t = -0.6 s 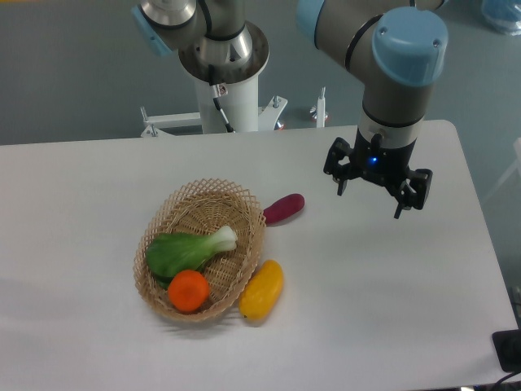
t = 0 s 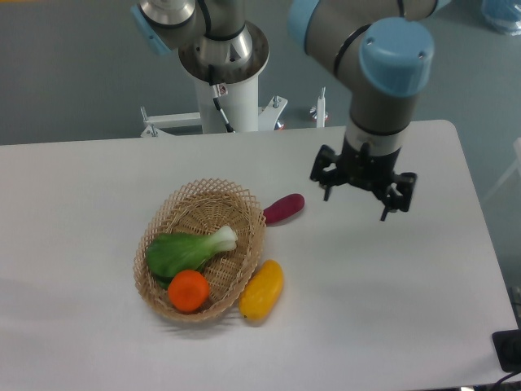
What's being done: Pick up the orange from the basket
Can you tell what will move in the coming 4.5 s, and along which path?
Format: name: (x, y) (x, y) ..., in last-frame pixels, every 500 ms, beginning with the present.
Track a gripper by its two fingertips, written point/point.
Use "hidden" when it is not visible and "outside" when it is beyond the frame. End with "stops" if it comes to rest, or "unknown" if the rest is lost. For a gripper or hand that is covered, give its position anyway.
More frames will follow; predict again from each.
orange: (189, 291) (189, 291) (189, 291) (188, 291) (187, 292) (183, 292) (191, 293) (204, 295) (283, 261) (362, 228)
gripper: (384, 216)/(332, 197) (303, 240)/(251, 233) (223, 274)/(174, 263) (213, 295)/(168, 283) (210, 294)/(166, 282) (206, 292)/(164, 280) (200, 293)/(172, 285) (206, 299)/(177, 291) (301, 262)/(270, 253) (386, 230)/(352, 218)

